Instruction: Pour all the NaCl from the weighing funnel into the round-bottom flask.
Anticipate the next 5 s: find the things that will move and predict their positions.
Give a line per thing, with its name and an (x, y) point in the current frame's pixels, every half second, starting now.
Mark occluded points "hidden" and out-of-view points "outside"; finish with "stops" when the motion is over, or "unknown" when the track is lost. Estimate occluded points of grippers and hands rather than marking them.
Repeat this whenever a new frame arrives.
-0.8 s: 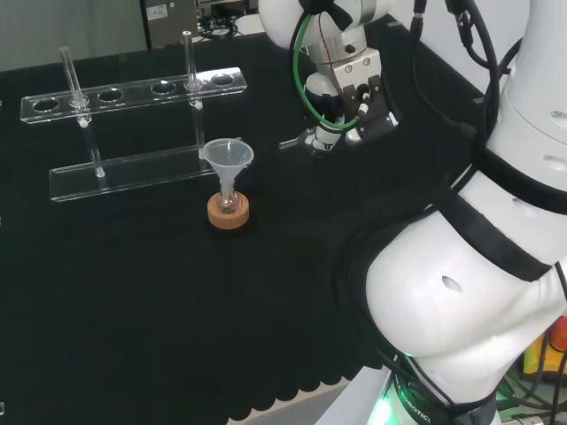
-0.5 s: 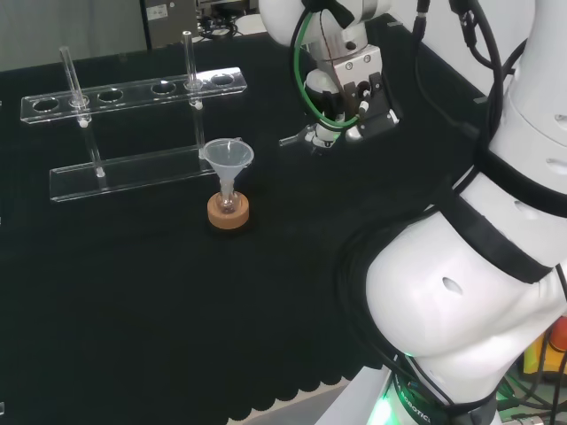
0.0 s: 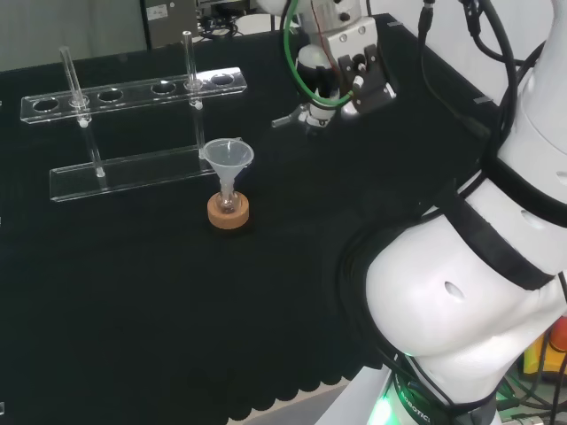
clear glass weighing funnel: (301, 115) (281, 107) (270, 117) (263, 124) (262, 127) (252, 129) (239, 131) (247, 130) (256, 129) (262, 129) (261, 132)
robot's hand: (317, 125) (299, 115) (287, 124) (281, 130) (283, 132) (275, 130) (258, 134) (280, 131) stops

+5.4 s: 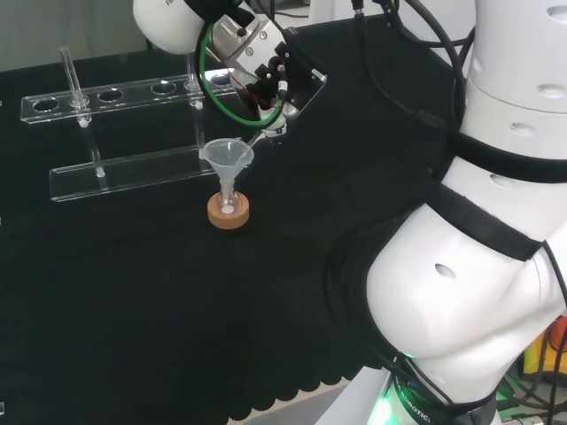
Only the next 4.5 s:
clear glass weighing funnel: (260, 135) (256, 134) (252, 134) (250, 135) (246, 135) (243, 138) (241, 135) (243, 132) (246, 126) (256, 114)
robot's hand: (281, 132) (281, 130) (274, 128) (271, 125) (268, 126) (264, 125) (258, 119) (264, 120) (267, 117) (276, 111)

